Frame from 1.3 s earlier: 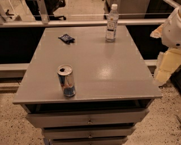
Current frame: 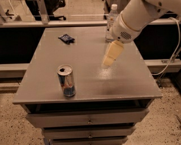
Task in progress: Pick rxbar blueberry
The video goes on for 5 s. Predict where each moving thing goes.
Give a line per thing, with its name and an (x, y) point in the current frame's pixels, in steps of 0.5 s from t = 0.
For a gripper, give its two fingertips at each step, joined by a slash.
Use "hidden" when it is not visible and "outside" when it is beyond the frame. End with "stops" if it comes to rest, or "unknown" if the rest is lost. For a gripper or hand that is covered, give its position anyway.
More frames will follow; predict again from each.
robot gripper: (105, 67)/(111, 29) (93, 62)/(101, 27) (81, 57)/(91, 25) (68, 53)/(81, 25) (57, 48)/(72, 26) (55, 47)/(70, 28) (55, 46)/(69, 29) (58, 45)/(69, 32) (61, 43)/(69, 35) (62, 40)/(67, 35) (62, 36)/(66, 33)

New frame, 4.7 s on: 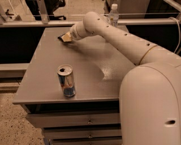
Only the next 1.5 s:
dark blue snack bar: (66, 38) (65, 35) (65, 33) (66, 32)
robot gripper: (62, 39)/(66, 35) (63, 35)/(66, 32) (65, 34)/(69, 29) (68, 34)/(71, 27)

